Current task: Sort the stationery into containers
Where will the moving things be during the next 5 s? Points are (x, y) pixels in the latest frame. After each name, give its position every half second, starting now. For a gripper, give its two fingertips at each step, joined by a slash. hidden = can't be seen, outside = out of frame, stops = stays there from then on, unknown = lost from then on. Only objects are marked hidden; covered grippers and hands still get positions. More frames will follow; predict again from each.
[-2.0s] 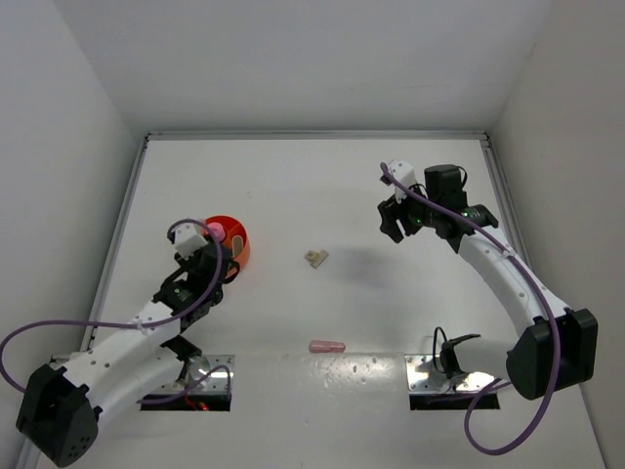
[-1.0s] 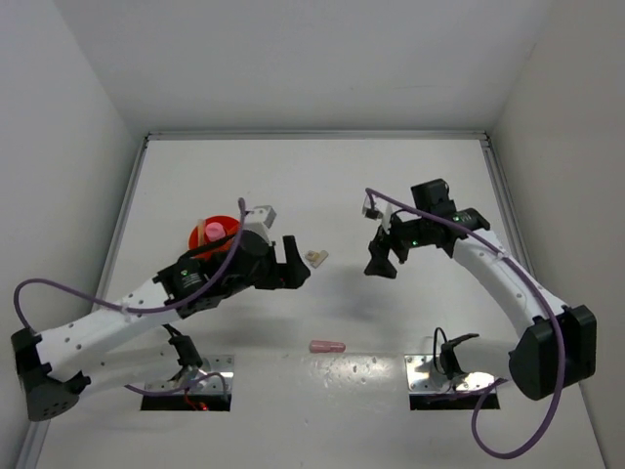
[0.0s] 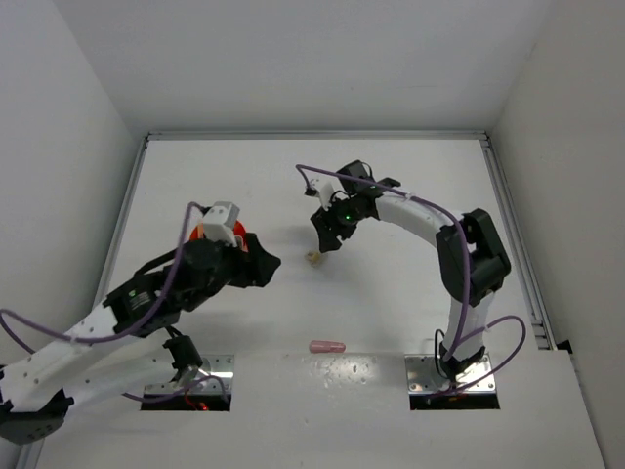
small tan eraser: (311, 256) hidden hidden (295, 241) (249, 203) (230, 216) (226, 218) hidden hidden hidden hidden
robot's left gripper: (254, 255)/(279, 258) (235, 266)/(261, 270) (231, 265)/(257, 270) (229, 266)/(255, 270) (218, 265)/(242, 269) (218, 265)/(242, 268) (217, 264)/(241, 268) (217, 264)/(242, 268) (217, 264)/(242, 268) (215, 265)/(237, 268) (216, 264)/(243, 269)
robot's right gripper: (322, 249)/(331, 237) (308, 263)/(318, 249) (313, 259)/(316, 254) (304, 249)/(306, 246) (249, 203)/(250, 199) (231, 215)/(233, 212) (228, 220)/(230, 217) (224, 223)/(229, 214) (231, 218)/(235, 211) (278, 200)/(279, 199) (331, 263)/(325, 256)

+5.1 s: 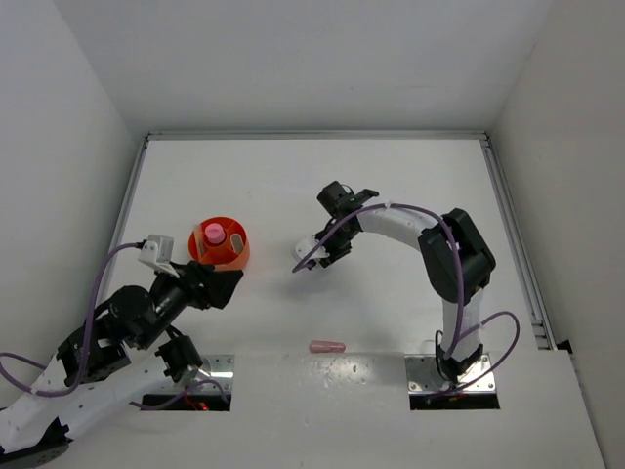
long grey eraser: hidden hidden hidden (243, 190) (224, 211) (219, 211) (220, 213) (222, 215) hidden hidden hidden
robot's left gripper: (216, 264)/(243, 269) (216, 264)/(243, 269) (215, 264)/(242, 269) (208, 263)/(233, 269) (211, 263)/(237, 269) (211, 263)/(236, 269) (211, 263)/(236, 269) (211, 263)/(236, 269) (211, 263)/(236, 269) (230, 265)/(240, 268) (298, 284)/(318, 301)
robot's right gripper: (328, 260)/(322, 253) (324, 261)/(318, 253) (319, 257)/(318, 254) (246, 183)/(247, 181) (226, 212)/(227, 210) (220, 212)/(221, 211) (222, 216)/(223, 214) (223, 217)/(225, 214) (221, 221)/(224, 215) (241, 188)/(243, 182) (351, 207)/(353, 204)

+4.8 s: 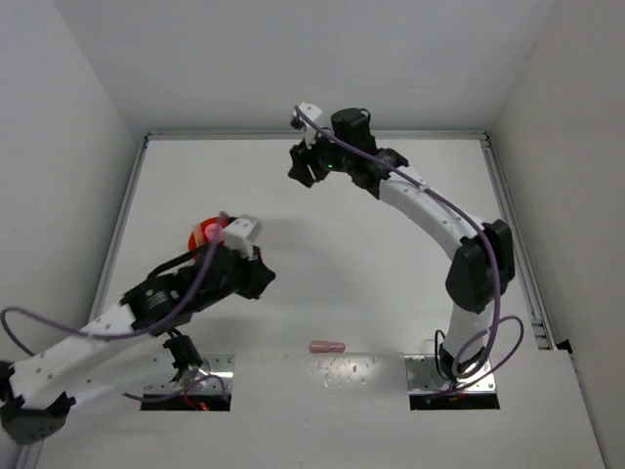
robot's left gripper: (273, 272)/(276, 273) (325, 301)/(337, 324) (327, 325)/(331, 343) (335, 331)/(339, 350) (335, 334)/(339, 352) (332, 330)/(336, 346) (332, 332)/(334, 339) (306, 284)/(312, 289) (218, 248)/(226, 245) (200, 248)/(207, 244) (205, 250)/(212, 246)
robot's right gripper: (291, 172)/(302, 161) (372, 228)/(385, 212) (382, 226)/(397, 210) (383, 225)/(398, 209) (384, 225)/(399, 209) (383, 225)/(399, 209) (385, 225)/(400, 209) (393, 220)/(393, 220) (391, 224)/(391, 224) stops

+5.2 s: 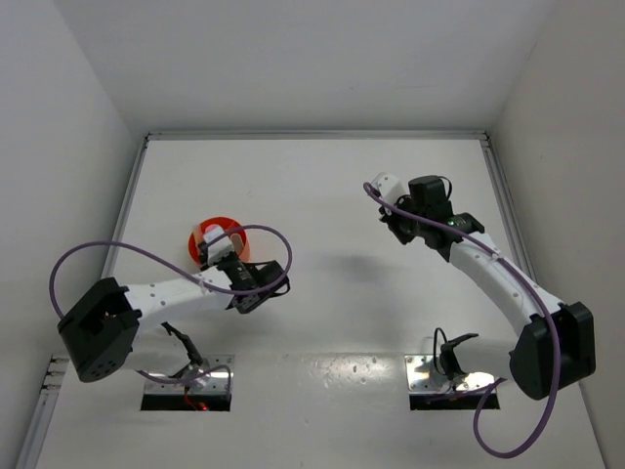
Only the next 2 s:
robot's left gripper: (205, 250)/(212, 245) (201, 256)/(208, 253) (198, 256)/(214, 248) (210, 244)/(243, 227) (264, 224)/(303, 236)
robot's right gripper: (390, 226)/(390, 226) (390, 227)/(390, 227) (389, 228)/(389, 228) (385, 234)/(392, 226) (380, 222)/(409, 203)

